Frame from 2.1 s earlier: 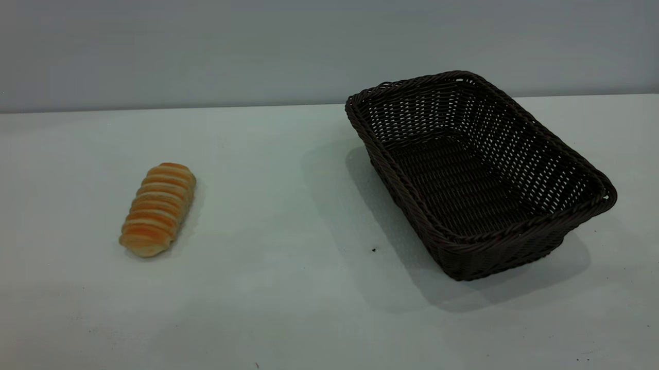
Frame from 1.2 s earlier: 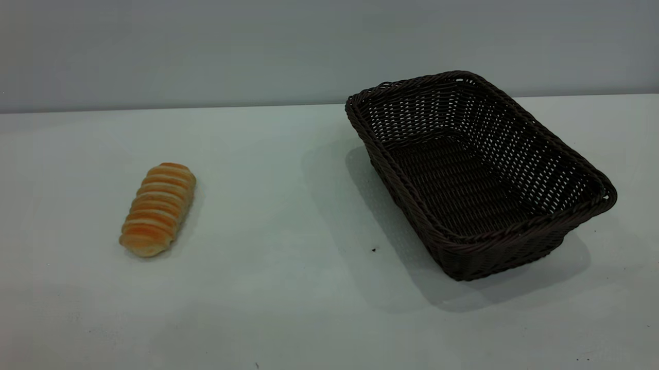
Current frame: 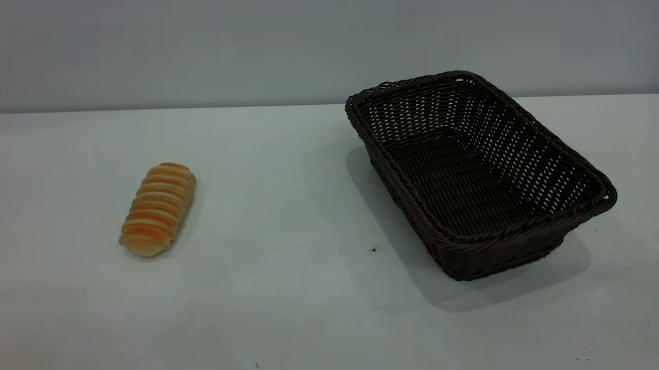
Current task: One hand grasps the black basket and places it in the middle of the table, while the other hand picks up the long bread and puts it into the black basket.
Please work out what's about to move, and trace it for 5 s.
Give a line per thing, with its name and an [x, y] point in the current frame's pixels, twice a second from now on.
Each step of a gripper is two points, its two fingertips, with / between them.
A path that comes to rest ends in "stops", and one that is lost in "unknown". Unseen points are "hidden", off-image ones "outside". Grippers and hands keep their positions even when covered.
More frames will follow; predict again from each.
black wicker basket: [477, 176] [477, 176] [477, 176] [477, 176] [474, 175] [471, 175] [450, 172] [394, 190] [343, 235] [331, 252] [328, 255]
robot's right gripper: outside outside outside [615, 155]/outside [569, 182]/[613, 221] [551, 213]/[587, 251] [524, 227]/[541, 243] [510, 221]/[529, 229] [437, 227]/[455, 227] [433, 228]/[464, 226] [498, 149]/[540, 144]

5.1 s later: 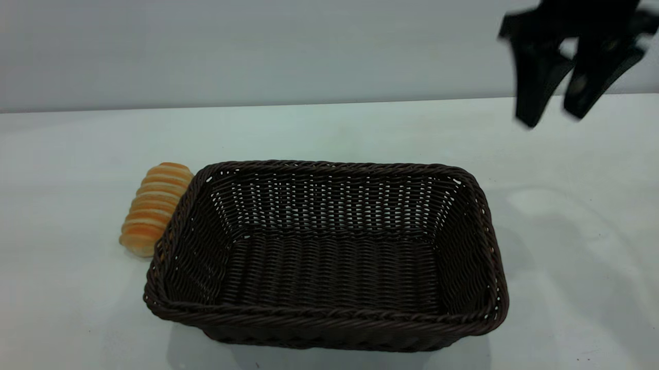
long striped bread: [159, 209] [159, 209] [159, 209] [159, 209] [166, 120] [275, 144] [337, 223] [344, 259] [345, 263] stops
robot's left gripper: outside outside [82, 166]/[116, 156] [155, 210]/[176, 202] [152, 114]/[156, 113] [284, 129]/[286, 129] [331, 160]/[339, 161] [279, 140]/[301, 149] outside outside outside
robot's right gripper: [523, 124]/[566, 117] [609, 74]/outside outside outside outside outside outside outside outside outside outside

